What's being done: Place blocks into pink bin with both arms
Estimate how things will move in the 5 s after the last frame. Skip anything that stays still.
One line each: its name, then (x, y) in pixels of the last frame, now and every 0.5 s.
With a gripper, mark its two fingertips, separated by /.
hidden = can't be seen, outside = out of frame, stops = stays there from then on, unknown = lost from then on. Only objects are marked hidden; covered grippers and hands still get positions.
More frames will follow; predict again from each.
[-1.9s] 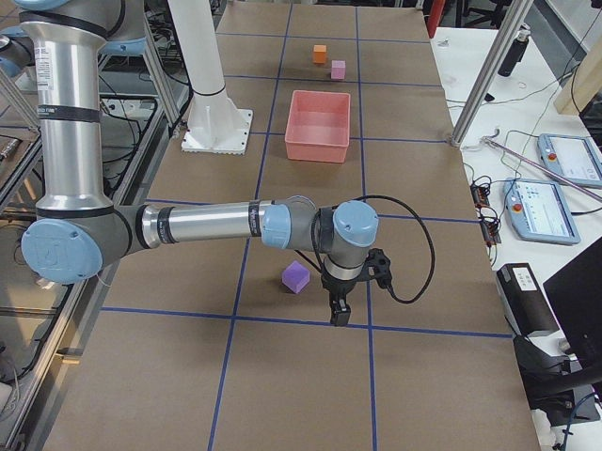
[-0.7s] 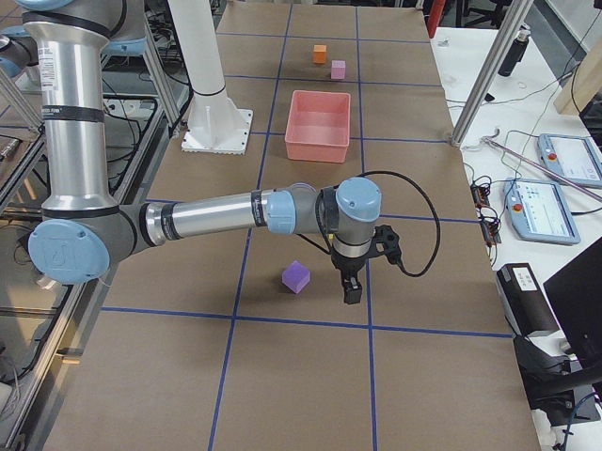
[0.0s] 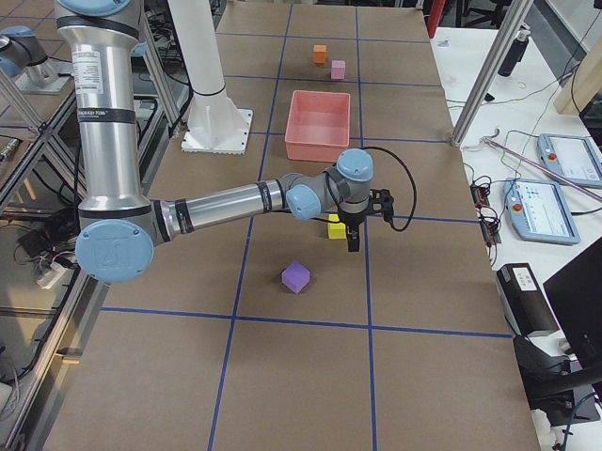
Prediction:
yellow block: (338, 226) (338, 226) (339, 223) (342, 218) (345, 214) (350, 175) (354, 136) (345, 136) (336, 136) (330, 136) hidden
robot's left gripper: outside/(345, 2) outside/(344, 3) outside/(344, 4) outside/(344, 5) outside/(344, 5) outside/(343, 5) (348, 0)/(343, 7) (349, 2)/(344, 8) (350, 10)/(345, 16) (350, 30)/(348, 37) (345, 53)/(345, 61)
robot's right gripper: (349, 224)/(352, 249) (341, 208)/(343, 229) (335, 211)/(338, 232) (334, 214)/(337, 233) (340, 209)/(342, 222) (352, 158)/(352, 171) (349, 123)/(347, 134) (337, 117)/(334, 130) (337, 116)/(333, 133) (355, 132)/(353, 150) (368, 166)/(372, 185)

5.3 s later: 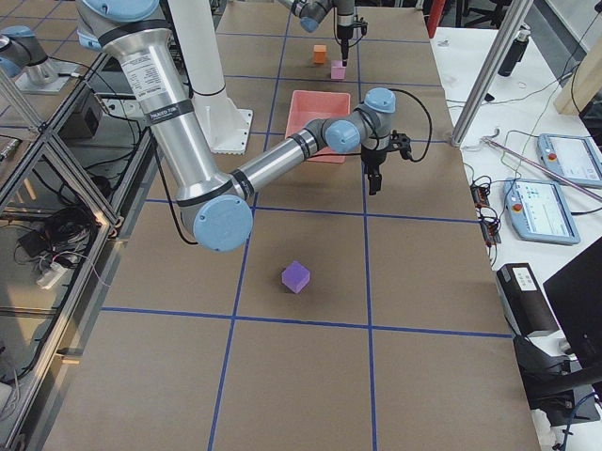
pink block: (338, 70) (336, 66) (335, 62) (331, 67) (322, 95) (314, 123) stops
purple block: (295, 277) (295, 277) (295, 277) (295, 277) (295, 277) (295, 277) (295, 277) (295, 277) (295, 277) (297, 276) (302, 263)
robot's left gripper: (341, 58)/(341, 66) (337, 65)/(338, 74) (335, 63)/(335, 68) (332, 60)/(334, 64) (317, 88)/(320, 92) (322, 82)/(325, 90) (336, 48)/(333, 56) (345, 26)/(339, 34) stops
robot's right gripper: (366, 178)/(371, 198) (364, 184)/(369, 204) (362, 192)/(367, 212) (354, 214)/(361, 235) (332, 231)/(337, 254) (316, 247)/(318, 271) (314, 256)/(304, 281) (314, 259)/(299, 284) (310, 260)/(295, 282) (305, 264)/(290, 286) (306, 258)/(298, 273)

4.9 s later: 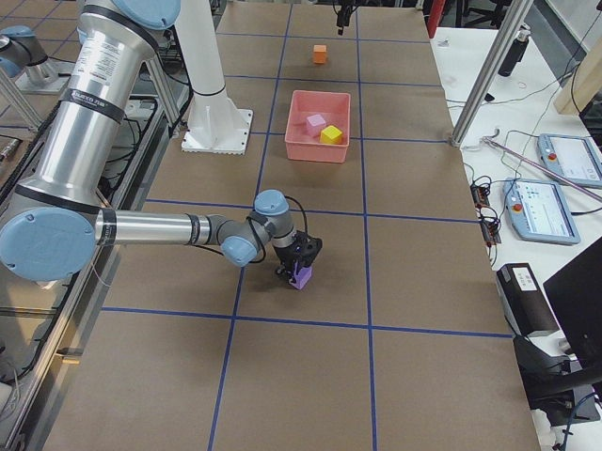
purple block: (298, 274) (316, 221) (339, 155) (337, 131) (317, 138) (305, 143) stops
robot's left gripper: (345, 24)/(339, 33) (344, 25)/(339, 33) (345, 26)/(339, 34) (345, 27)/(340, 36) (345, 28)/(340, 36) (339, 23)/(334, 32) (330, 15)/(329, 26) (325, 22)/(326, 32) (320, 35)/(320, 44) (318, 41)/(317, 51) (320, 46)/(317, 56)
robot's right gripper: (304, 265)/(294, 281) (324, 215)/(317, 231) (350, 145)/(345, 159) (339, 104)/(333, 116) (321, 107)/(313, 122) (324, 106)/(318, 122) (347, 114)/(344, 132) (360, 133)/(362, 152) (360, 152)/(366, 172) stops

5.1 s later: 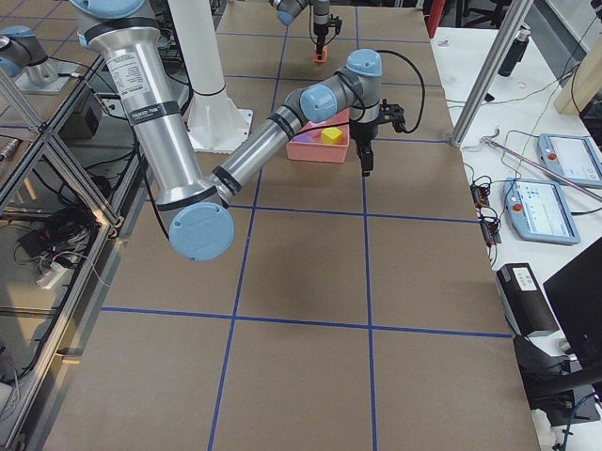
orange block: (320, 54) (319, 52) (322, 54) (327, 64) (321, 82) (315, 100) (310, 113) stops
robot's left gripper: (321, 48)/(318, 57) (318, 52)/(316, 58) (325, 52)/(323, 57) (325, 66)/(325, 72) (315, 89)/(315, 97) (313, 89)/(314, 99) (317, 77)/(316, 88) (332, 42)/(327, 52) (346, 9)/(340, 18) outside outside
robot's right gripper: (360, 154)/(365, 175) (360, 155)/(365, 175) (357, 163)/(362, 184) (353, 177)/(360, 198) (352, 183)/(359, 204) (353, 186)/(360, 207) (352, 200)/(361, 222) (333, 238)/(342, 266) (318, 268)/(326, 299) (316, 277)/(321, 308) (317, 276)/(322, 307)

